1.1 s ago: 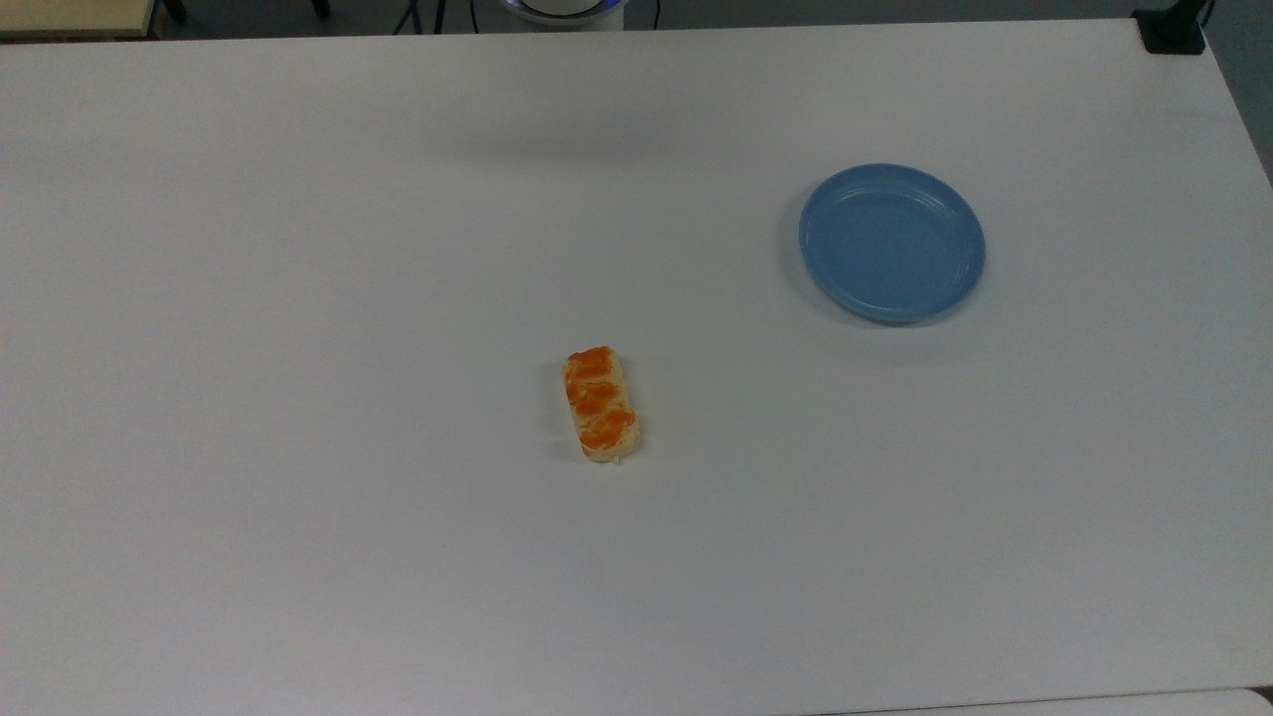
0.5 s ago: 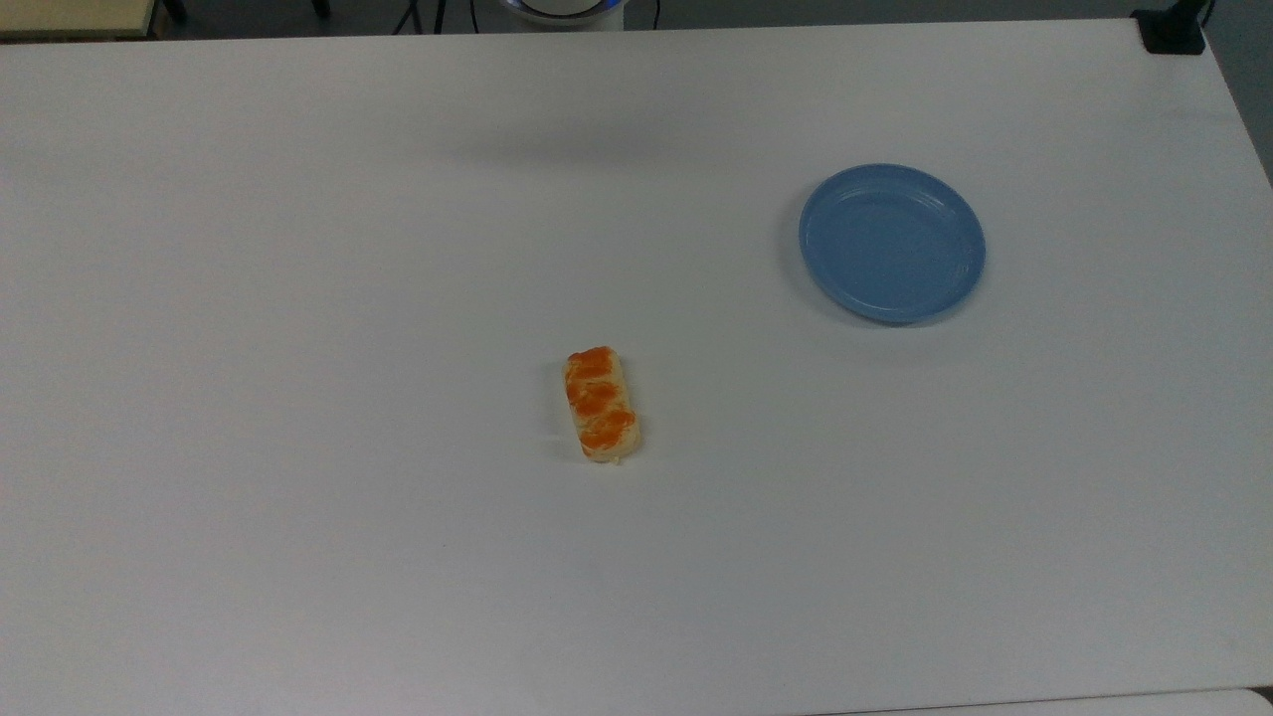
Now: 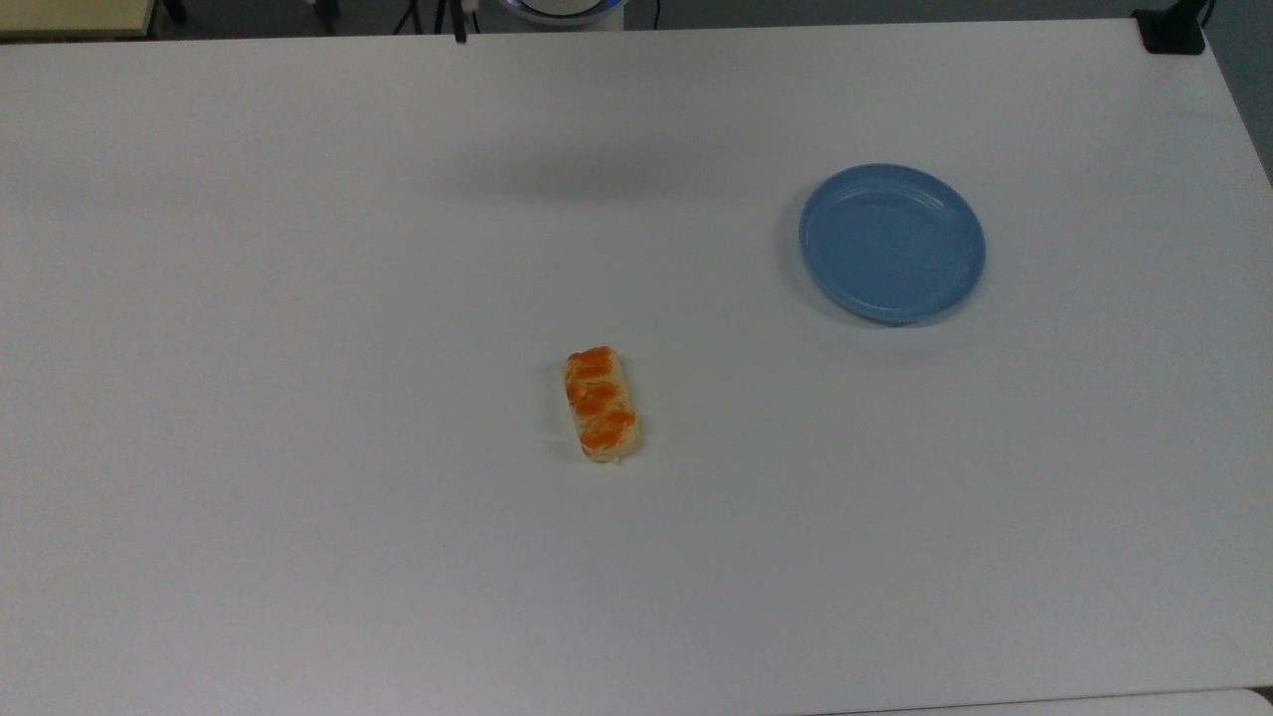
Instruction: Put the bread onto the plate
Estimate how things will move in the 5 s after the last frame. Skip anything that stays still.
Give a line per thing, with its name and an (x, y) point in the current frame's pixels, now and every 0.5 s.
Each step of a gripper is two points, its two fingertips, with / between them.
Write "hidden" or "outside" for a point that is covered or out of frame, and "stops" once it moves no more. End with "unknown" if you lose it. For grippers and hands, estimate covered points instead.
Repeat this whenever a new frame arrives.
golden bread roll: (601, 406) (601, 406) (601, 406) (605, 406) (656, 383) (772, 287) (855, 240) (893, 238) stops
black robot gripper: (332, 34)/(461, 42) (407, 218)/(524, 224) (499, 332)/(603, 340) (561, 383)/(648, 390) (630, 368)/(676, 366) (747, 275)/(792, 268) (833, 224)/(877, 222) (867, 222)/(920, 223) (829, 201)/(913, 214) (680, 117)/(783, 147) (474, 48)/(586, 67)

